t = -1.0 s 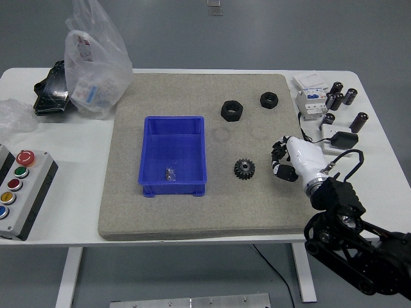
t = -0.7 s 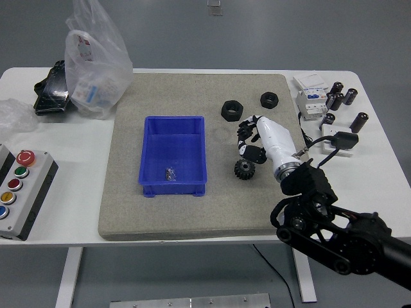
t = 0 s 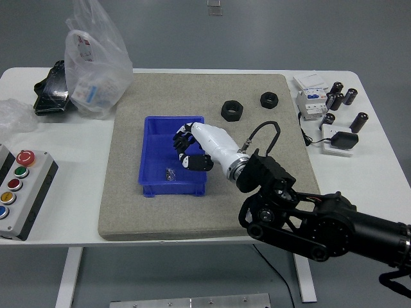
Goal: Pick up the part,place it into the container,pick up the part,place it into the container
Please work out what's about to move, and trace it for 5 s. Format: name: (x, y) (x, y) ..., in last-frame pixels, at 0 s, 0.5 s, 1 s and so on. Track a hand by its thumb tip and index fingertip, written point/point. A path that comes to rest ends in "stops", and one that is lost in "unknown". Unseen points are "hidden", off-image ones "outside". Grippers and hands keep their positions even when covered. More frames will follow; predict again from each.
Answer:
small black gear: (182, 144) (184, 146) (168, 165) stops
large black gear: hidden hidden hidden (244, 169) (244, 169) (244, 166) (241, 153) (197, 128) (181, 142) (183, 145) (192, 150)
white and black robot hand: (181, 155)/(175, 137) (183, 156)/(175, 137) (186, 158)/(182, 128) (230, 149)/(233, 116) (234, 177)/(240, 145) (238, 179)/(241, 151) (238, 164)/(238, 141) (198, 143)/(192, 116) (183, 157)/(176, 130) (184, 158)/(176, 128) (200, 148)/(194, 113)

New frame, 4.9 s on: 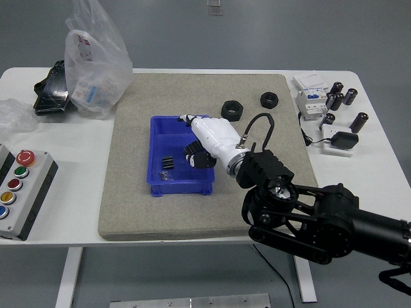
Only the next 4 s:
large black gear: (193, 150) (185, 149) (178, 149) stops
white and black robot hand: (187, 156)/(178, 119) (251, 116)/(258, 87) (335, 113)/(334, 90) (396, 127)/(387, 113) (406, 132)/(395, 122) (406, 132)/(394, 123) (406, 130)/(395, 120) (404, 128)/(393, 119) (399, 126)/(386, 119)

